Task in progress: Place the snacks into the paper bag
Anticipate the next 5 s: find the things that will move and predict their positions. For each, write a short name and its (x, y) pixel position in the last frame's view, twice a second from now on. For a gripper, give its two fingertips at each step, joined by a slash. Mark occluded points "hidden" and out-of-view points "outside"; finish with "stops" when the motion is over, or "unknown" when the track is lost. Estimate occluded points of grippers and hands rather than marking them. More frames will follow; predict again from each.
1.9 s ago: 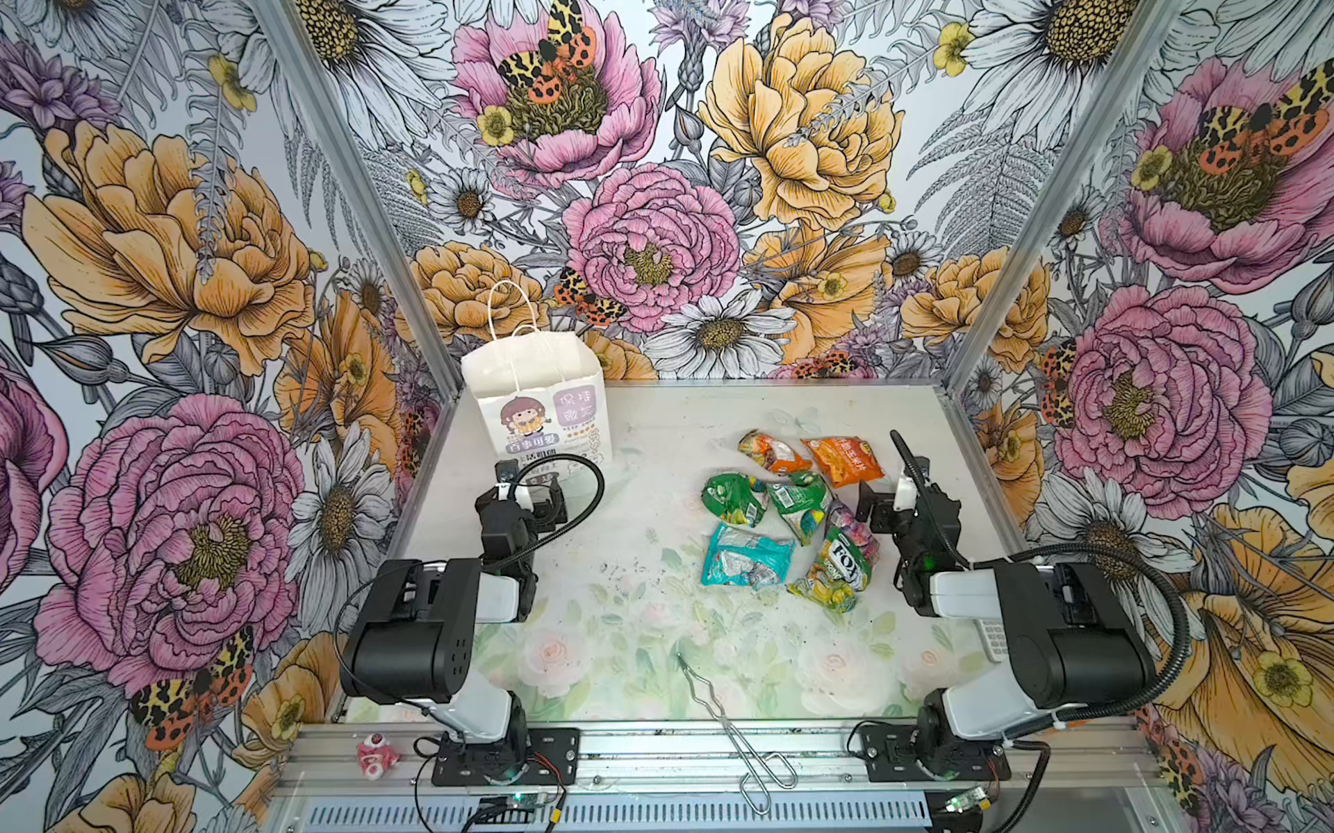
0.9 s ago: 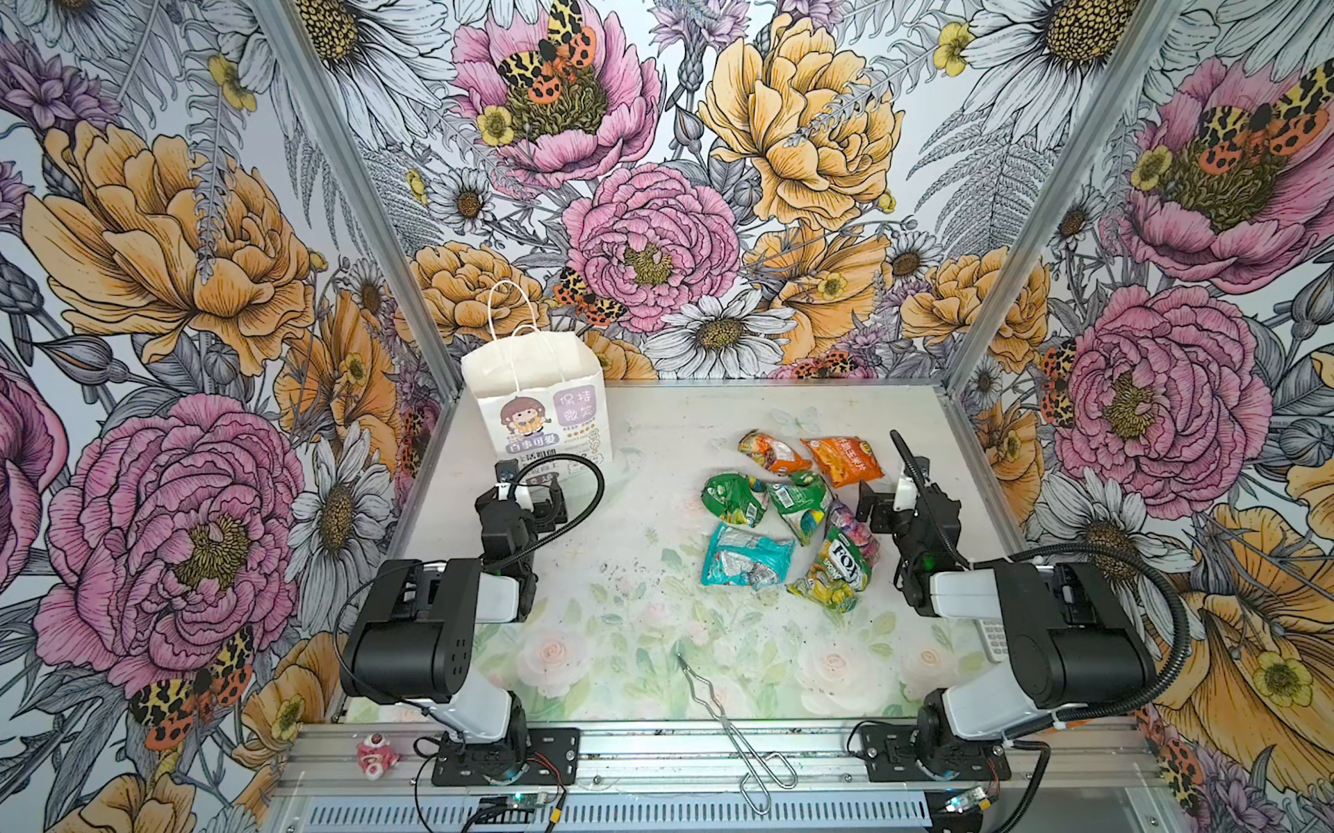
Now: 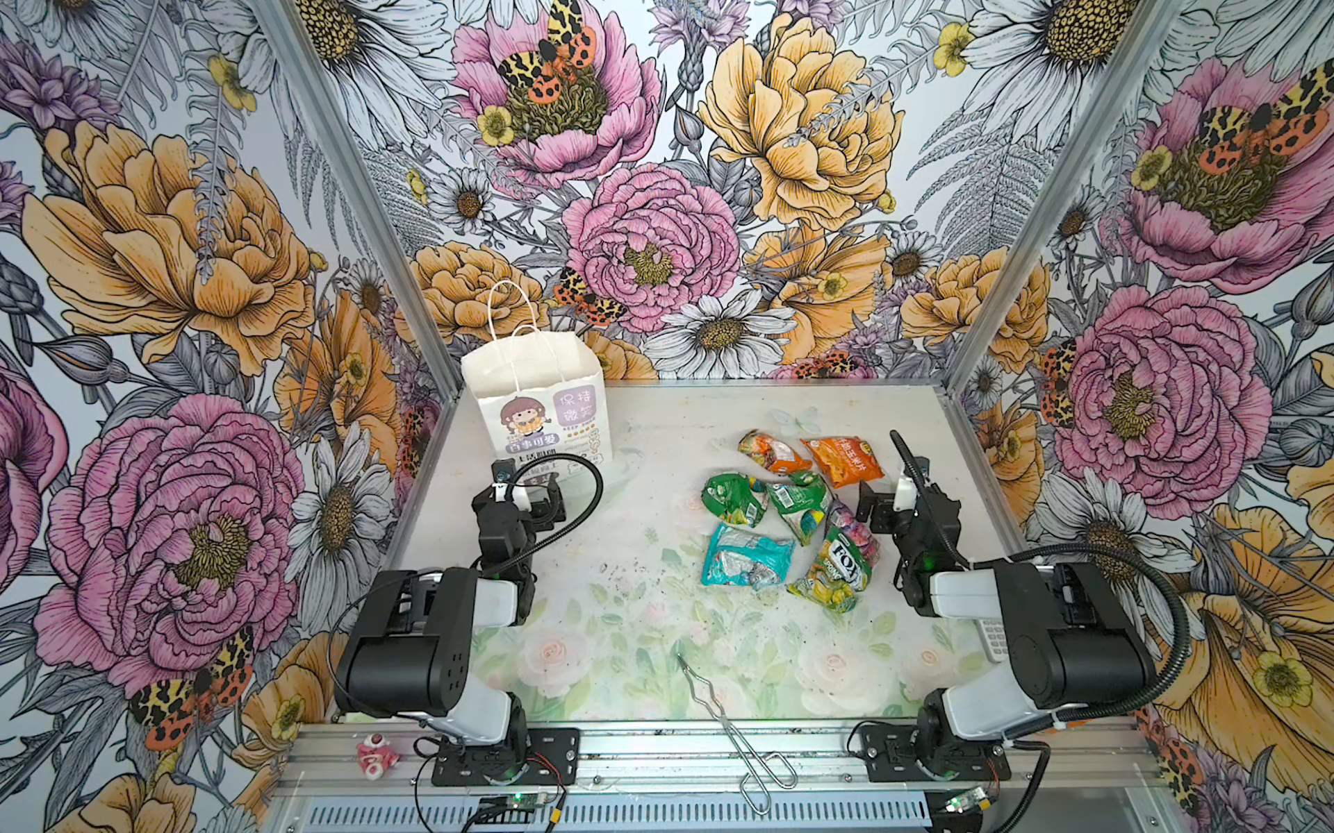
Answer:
robot's left gripper: (501, 483)/(553, 477) (477, 466)/(533, 455) (447, 428)/(506, 408) (405, 393)/(456, 358) (427, 388)/(469, 354) (421, 357)/(450, 322) (458, 350)/(479, 320) (476, 361)/(496, 332) (490, 364)/(511, 335) (500, 379)/(522, 351) (499, 382)/(521, 355)
robot's right gripper: (862, 483)/(914, 486) (866, 457)/(920, 458) (847, 421)/(897, 421) (807, 431)/(854, 427) (795, 433)/(841, 427) (787, 439)/(833, 433) (785, 442)/(831, 436) (784, 447)/(830, 442) (784, 453)/(830, 448) (740, 463)/(781, 453) (654, 460)/(685, 444)

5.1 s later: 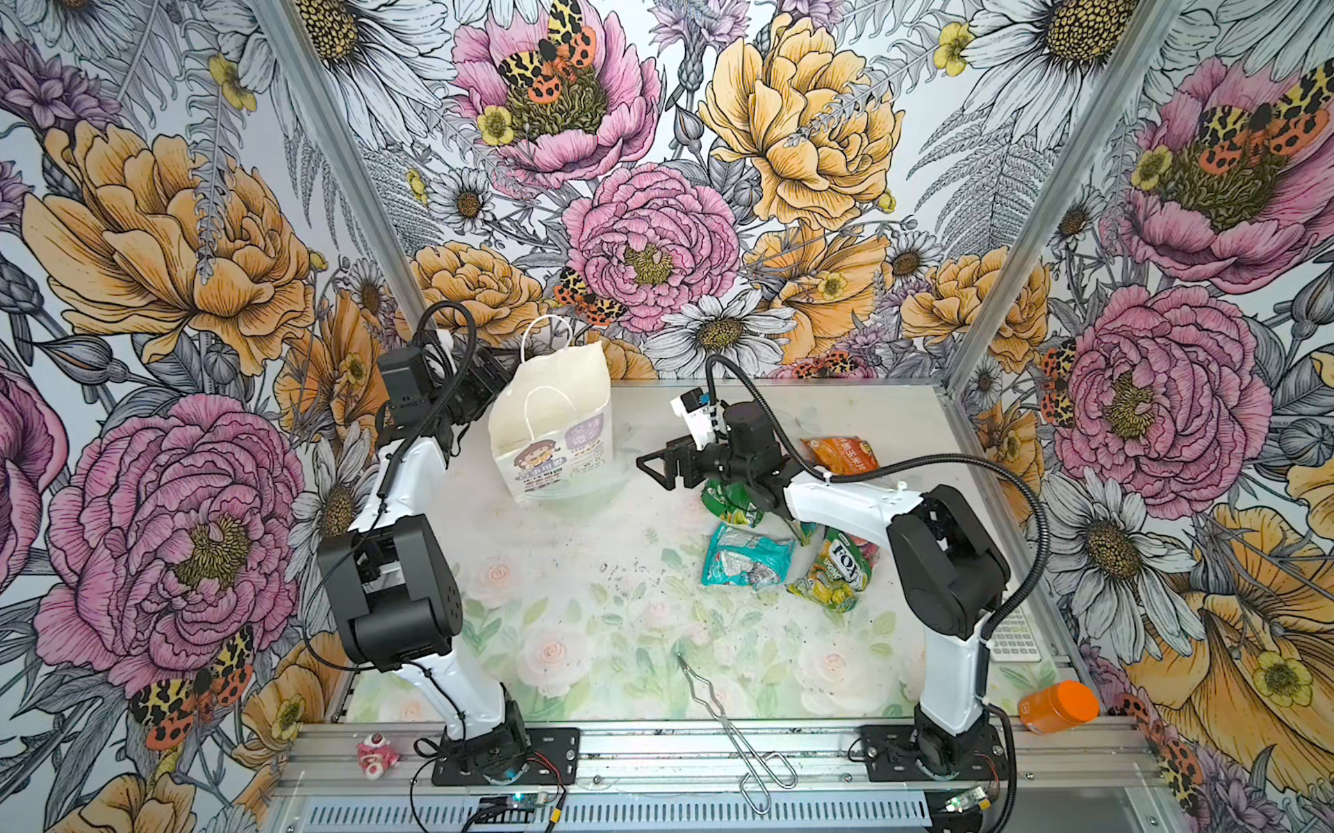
robot's left gripper: (498, 382)/(521, 354) (498, 380)/(521, 353) (512, 396)/(533, 368) (514, 404)/(534, 376) (516, 417)/(536, 388) (489, 425)/(514, 394) (477, 428)/(503, 398) (469, 433)/(496, 404) (466, 434)/(496, 409) (486, 461)/(517, 435) (486, 455)/(521, 431)
robot's right gripper: (639, 461)/(668, 446) (606, 451)/(635, 440) (589, 433)/(623, 422) (587, 417)/(622, 406) (587, 421)/(622, 410) (581, 420)/(615, 407) (577, 426)/(611, 413) (575, 429)/(609, 416) (573, 431)/(607, 417) (572, 430)/(607, 414) (580, 439)/(615, 421)

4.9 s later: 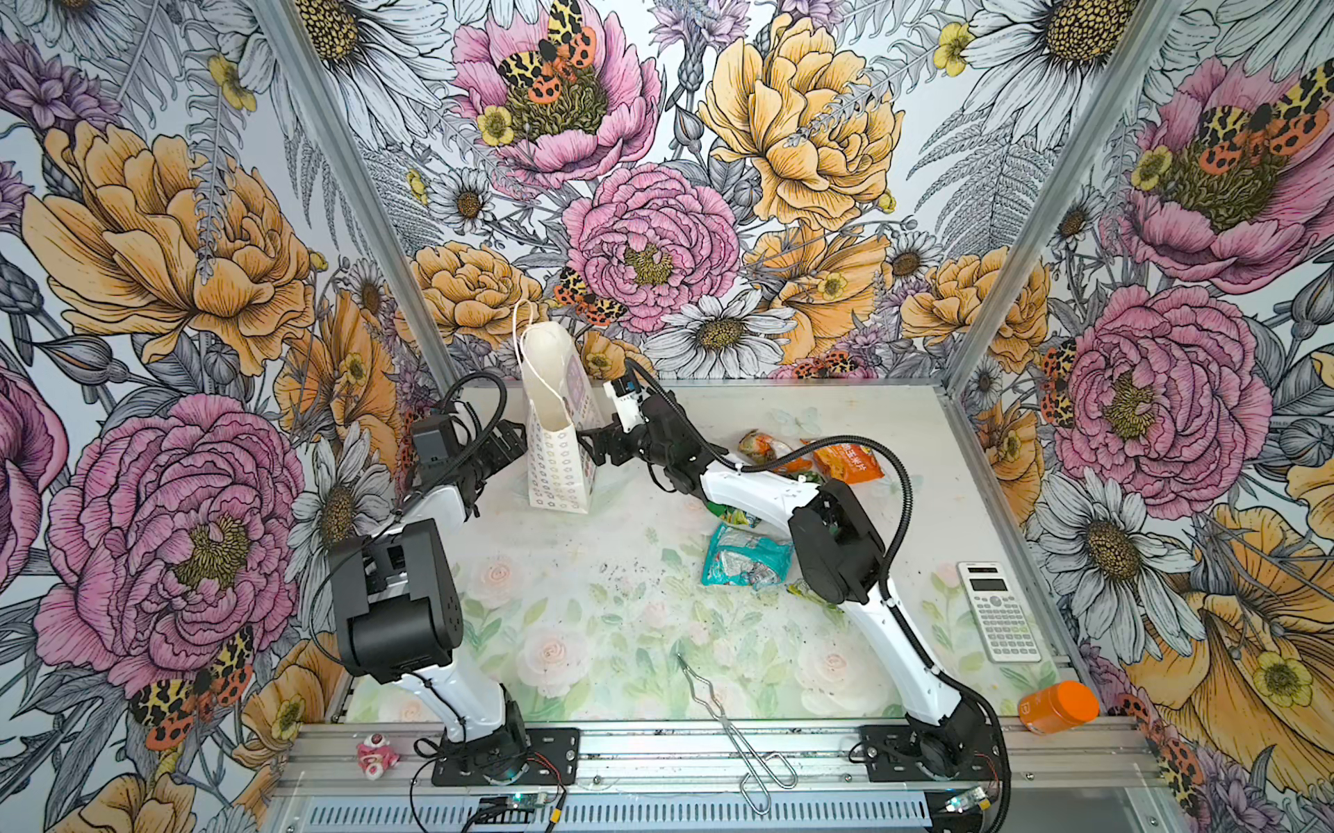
white paper bag: (559, 416) (561, 415) (574, 416) (582, 417) stops
robot's left gripper: (490, 453)/(524, 429) (468, 441)/(503, 416) (484, 428)/(517, 407) (511, 440)/(544, 421) (525, 446)/(560, 429) (525, 456)/(562, 436) (483, 443)/(528, 419) (469, 447)/(516, 419) (473, 423)/(520, 392) (488, 409)/(539, 381) (509, 392)/(563, 366)
robot's right gripper: (577, 435)/(612, 418) (607, 443)/(643, 427) (612, 436)/(649, 421) (613, 436)/(649, 421) (612, 430)/(649, 414) (613, 425)/(651, 404) (618, 430)/(657, 410) (626, 429)/(667, 406) (646, 423)/(690, 401) (671, 429)/(714, 408) (676, 426)/(721, 405)

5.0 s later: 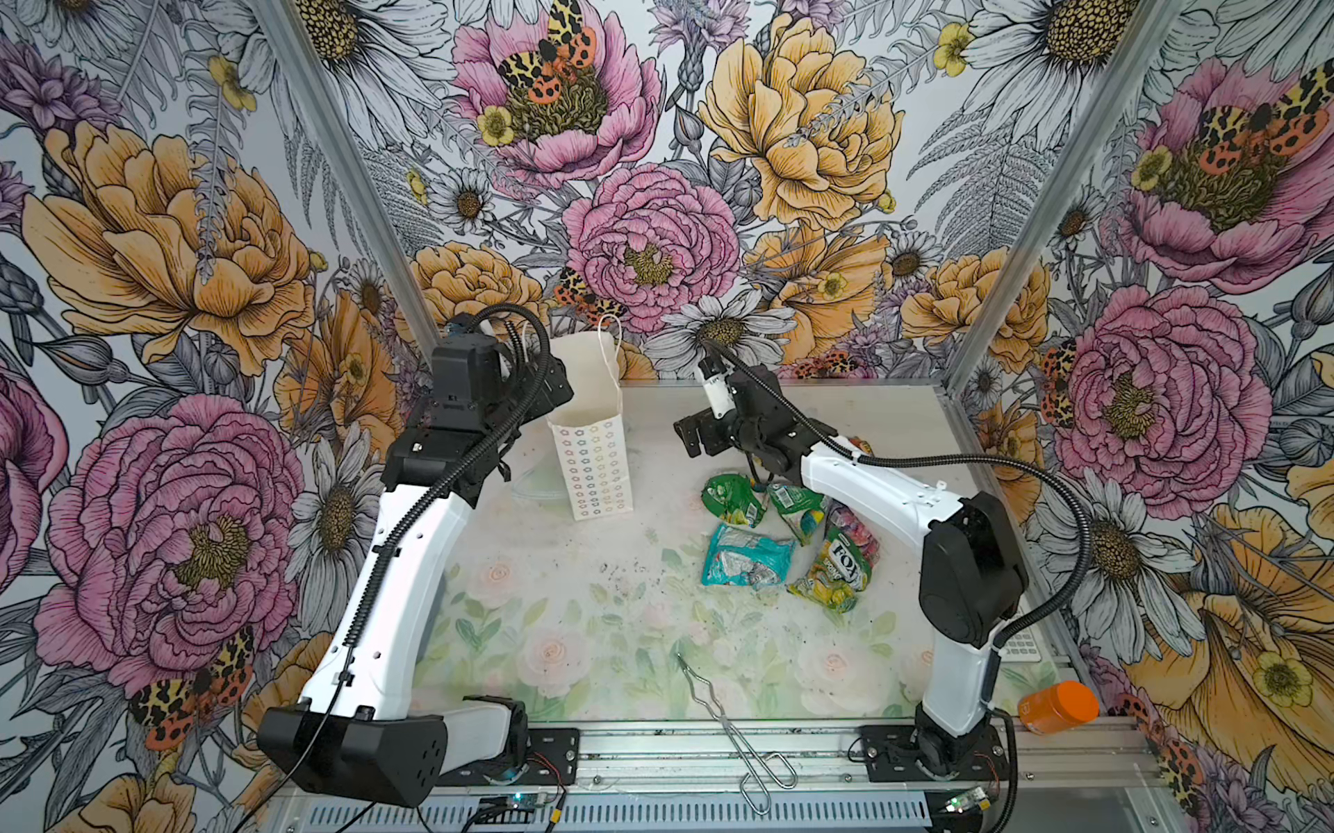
robot's left gripper: (508, 392)/(562, 366) (513, 379)/(567, 352) (522, 399)/(575, 375) (521, 408)/(573, 386) (526, 404)/(566, 388) (531, 404)/(563, 391) (533, 402)/(556, 393) (536, 402)/(552, 396) (539, 406)/(551, 402) stops

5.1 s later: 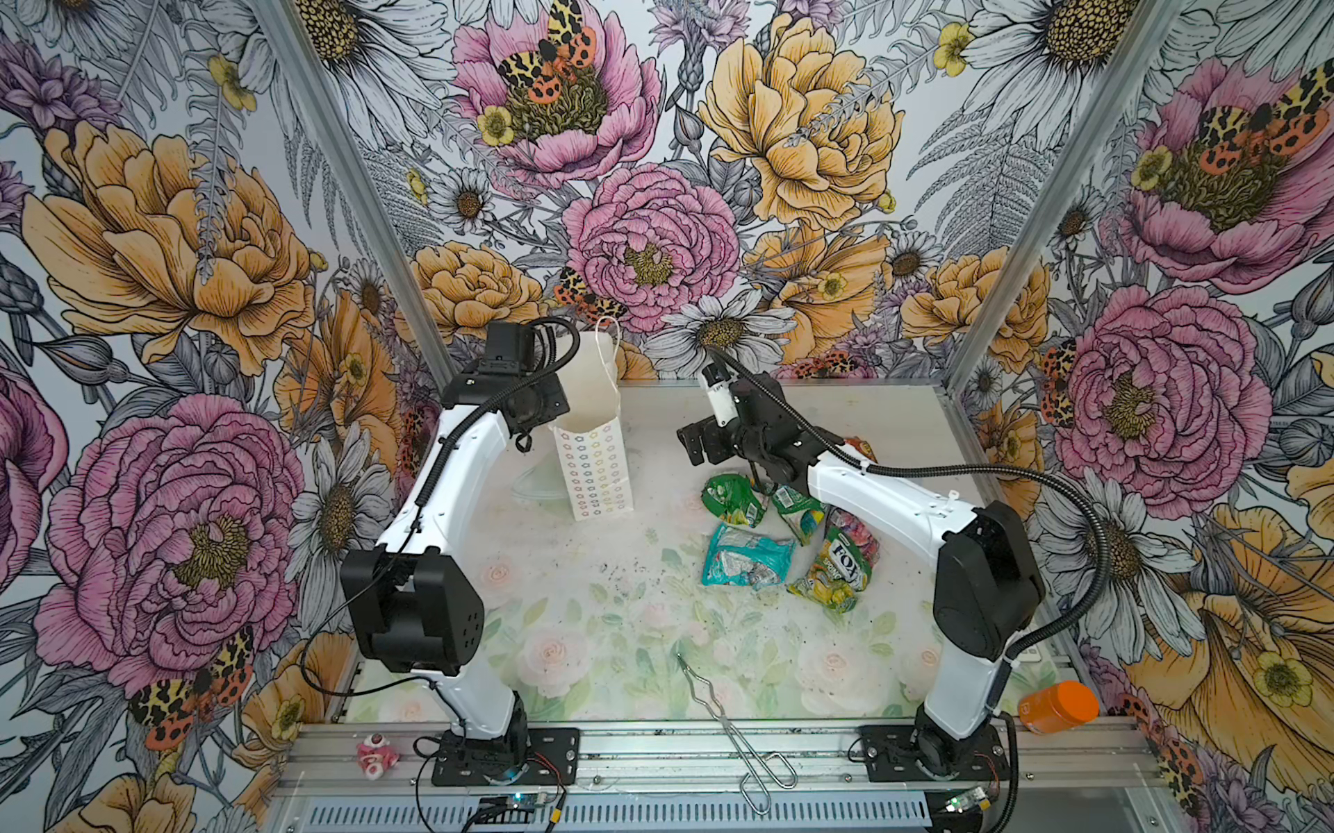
white paper bag: (588, 423) (605, 417) (624, 421) (634, 424) stops
teal snack packet: (746, 558) (746, 558) (746, 558) (746, 558) (746, 558) (755, 560) (755, 554) (746, 536) (738, 519) (709, 423) (655, 375)
robot's left gripper: (549, 405)/(550, 405) (568, 399)/(569, 399) (587, 401)/(588, 401) (600, 403)/(601, 403) stops
robot's right gripper: (679, 433)/(724, 413) (693, 443)/(740, 423) (720, 500)/(758, 466) (739, 554)/(767, 514) (737, 580)/(761, 538) (738, 586)/(761, 545) (743, 575)/(757, 550) (738, 572)/(749, 555) (726, 541)/(737, 524) (693, 448)/(704, 432) (626, 374)/(639, 360)

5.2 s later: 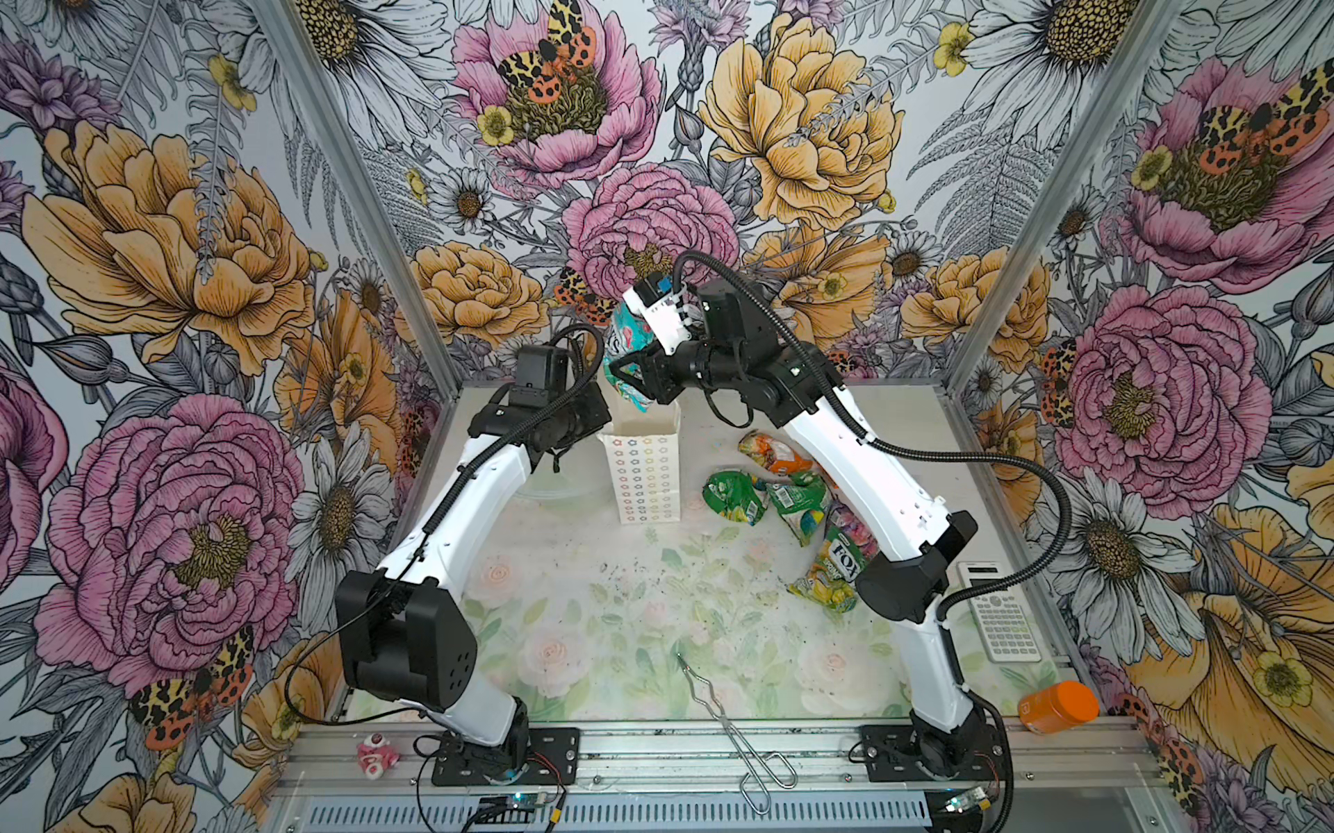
teal snack packet: (634, 356) (637, 365) (638, 380) (634, 408) hidden hidden hidden hidden hidden hidden hidden
robot's right gripper: (614, 367)/(628, 356) (615, 363)/(632, 355) (621, 382)/(641, 372) (624, 385)/(652, 372) (625, 389)/(655, 373) (639, 394)/(669, 373) (678, 413)/(713, 387) (726, 452)/(766, 429) (749, 470)/(796, 452) (767, 475)/(823, 470) (805, 497)/(861, 512)

